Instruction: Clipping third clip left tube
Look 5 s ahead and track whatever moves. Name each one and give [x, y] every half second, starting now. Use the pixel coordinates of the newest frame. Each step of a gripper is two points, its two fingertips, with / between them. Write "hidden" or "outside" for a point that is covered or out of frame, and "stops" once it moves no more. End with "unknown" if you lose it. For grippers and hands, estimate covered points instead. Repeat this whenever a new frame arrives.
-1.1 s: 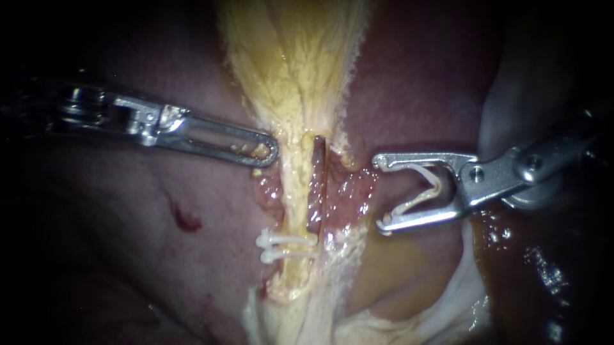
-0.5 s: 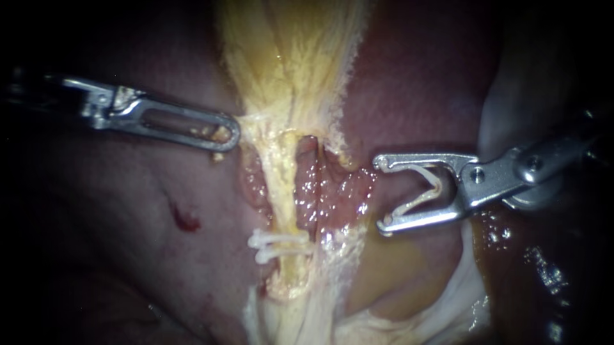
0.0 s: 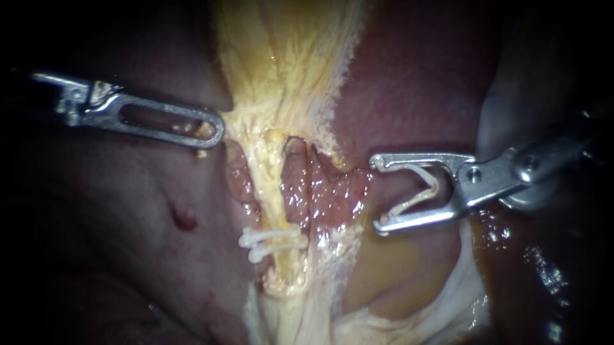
white surgical clip: [412, 189] [375, 193] [339, 198] [324, 196] [302, 203] [277, 213] [267, 217] [267, 209] [269, 201] [267, 214] [269, 202]
right gripper: [372, 161]/[376, 228] [339, 167]/[340, 229] [305, 173]/[305, 230] [292, 172]/[293, 226] [272, 178]/[273, 234] [247, 189]/[249, 246] [232, 197]/[241, 251] [230, 192]/[241, 240] [230, 184]/[240, 229] [227, 197]/[239, 245] [233, 193]/[239, 221]

